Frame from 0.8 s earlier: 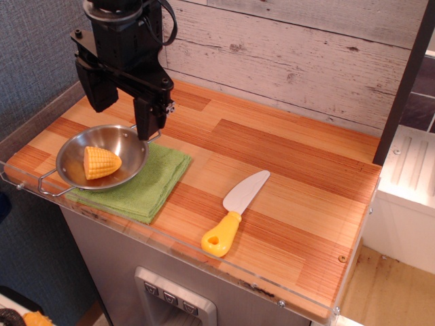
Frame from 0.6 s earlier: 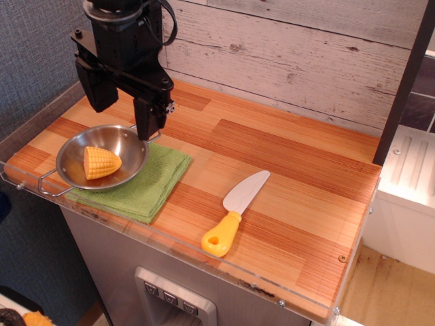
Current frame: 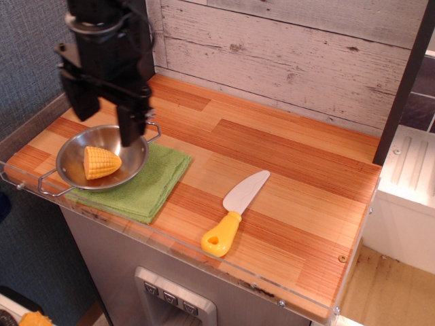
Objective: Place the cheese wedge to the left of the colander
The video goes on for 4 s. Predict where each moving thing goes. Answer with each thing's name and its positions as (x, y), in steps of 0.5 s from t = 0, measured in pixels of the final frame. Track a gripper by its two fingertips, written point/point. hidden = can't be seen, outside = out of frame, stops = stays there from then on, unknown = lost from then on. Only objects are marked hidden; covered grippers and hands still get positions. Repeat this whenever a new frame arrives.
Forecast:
yellow toy corn piece: (101, 163) (101, 163) (101, 163) (101, 162) (56, 134) (35, 126) (54, 139) (54, 135) (55, 135)
black robot gripper: (88, 116)/(129, 143) (66, 135)/(105, 159) (75, 152)/(111, 175) (79, 156)/(111, 175) (33, 130)/(67, 146) (12, 124)/(47, 137) (31, 128)/(67, 142) (30, 122)/(70, 136) (39, 95)/(82, 105)

